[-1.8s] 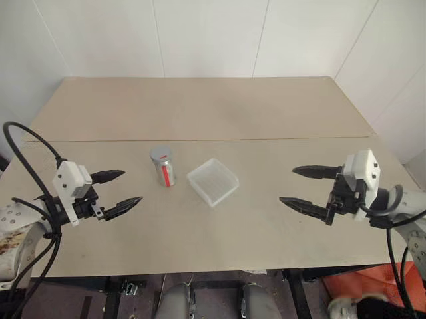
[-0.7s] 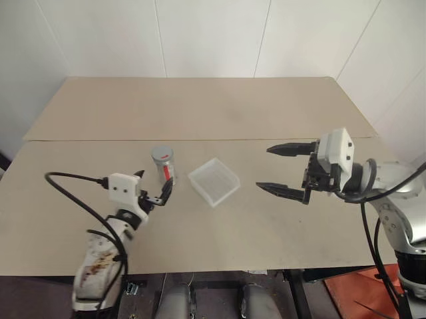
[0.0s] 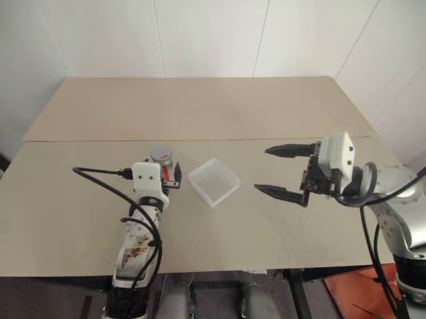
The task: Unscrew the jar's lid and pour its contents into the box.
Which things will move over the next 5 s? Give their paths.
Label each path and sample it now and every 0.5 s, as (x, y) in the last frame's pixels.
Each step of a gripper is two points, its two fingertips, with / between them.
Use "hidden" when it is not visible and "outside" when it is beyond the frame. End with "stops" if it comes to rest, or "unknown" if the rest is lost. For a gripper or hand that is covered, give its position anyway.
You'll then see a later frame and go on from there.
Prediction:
silver jar with red stripe: (164, 169) (166, 167) (156, 157) (160, 155) (181, 158) (194, 158) (194, 157) (197, 164) (200, 171) (187, 166) (186, 165)
gray lid with red mark: (161, 155) (164, 154) (153, 140) (155, 134) (178, 138) (191, 139) (191, 138) (195, 147) (200, 155) (185, 149) (184, 147)
left gripper: (148, 158)/(178, 161) (154, 152)/(177, 152) (150, 139)/(171, 144) (168, 136)/(178, 151) (196, 140)/(198, 160) (209, 141)/(209, 162) (209, 141)/(209, 161) (212, 151)/(212, 171) (216, 161)/(215, 181) (203, 154)/(202, 173) (202, 151)/(202, 170)
right gripper: (264, 152)/(254, 185) (268, 150)/(256, 185) (254, 140)/(242, 176) (221, 121)/(207, 156) (198, 118)/(182, 148) (190, 121)/(172, 148) (190, 122)/(172, 150) (188, 133)/(183, 161) (186, 143)/(193, 172) (202, 131)/(206, 164) (191, 120)/(175, 149)

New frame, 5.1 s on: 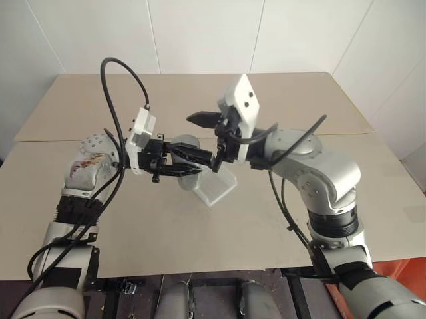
right gripper: (186, 118)/(166, 146) (184, 122)/(165, 148) (183, 128)/(163, 155) (183, 129)/(163, 156) (189, 126)/(171, 154) (196, 125)/(177, 155) (186, 124)/(166, 153) (187, 125)/(167, 153) (210, 123)/(190, 150) (198, 125)/(179, 153) (180, 129)/(161, 157)

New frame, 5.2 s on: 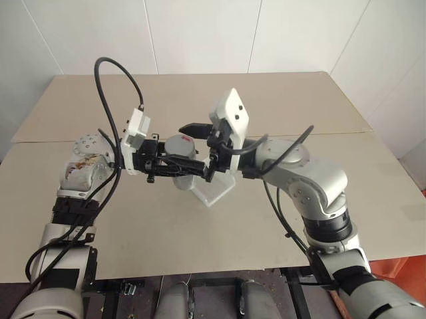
silver jar with red stripe: (182, 165) (181, 165) (181, 165) (180, 166) (180, 166) (181, 167) (181, 167) (180, 164) (180, 153) (180, 141) (187, 132)
gray lid with red mark: (179, 148) (179, 148) (178, 148) (177, 148) (178, 149) (179, 150) (179, 150) (185, 153) (217, 167) (248, 182) (267, 191)
left gripper: (198, 152)/(198, 171) (198, 152)/(197, 171) (197, 152)/(196, 171) (196, 152)/(196, 171) (196, 153)/(196, 172) (197, 154)/(196, 173) (198, 154)/(197, 173) (196, 152)/(196, 171) (190, 139)/(196, 158) (184, 126)/(195, 145) (194, 118)/(200, 130)
right gripper: (178, 130)/(159, 158) (184, 131)/(165, 158) (192, 132)/(174, 159) (200, 133)/(181, 160) (201, 135)/(184, 165) (190, 137)/(173, 170) (178, 134)/(162, 162) (180, 138)/(167, 160) (216, 152)/(201, 171) (252, 165)/(235, 182) (269, 166)/(253, 184)

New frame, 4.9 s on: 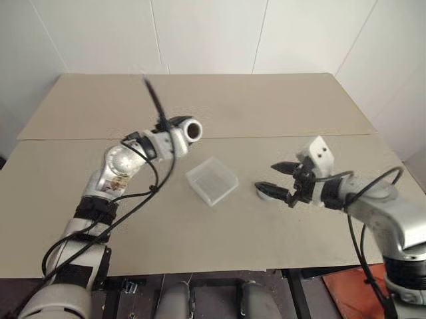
silver jar with red stripe: (186, 133) (191, 129) (196, 125) (182, 117) (175, 111) (201, 127) (206, 132) (184, 129) (170, 144) (174, 157) (173, 158)
left gripper: (192, 117)/(200, 132) (198, 120)/(201, 122) (204, 123)/(201, 112) (181, 106)/(196, 107) (176, 97)/(189, 108) (211, 126)/(218, 131) (217, 134)/(222, 132) (188, 124)/(198, 122) (161, 132)/(184, 139) (160, 159)/(184, 171) (153, 174)/(174, 193)
right gripper: (270, 166)/(254, 184) (262, 164)/(248, 185) (255, 162)/(241, 185) (250, 159)/(237, 183) (249, 158)/(235, 182) (248, 157)/(234, 180) (248, 155)/(234, 178) (248, 153)/(233, 177) (248, 152)/(233, 175) (252, 158)/(237, 182) (258, 167)/(245, 191)

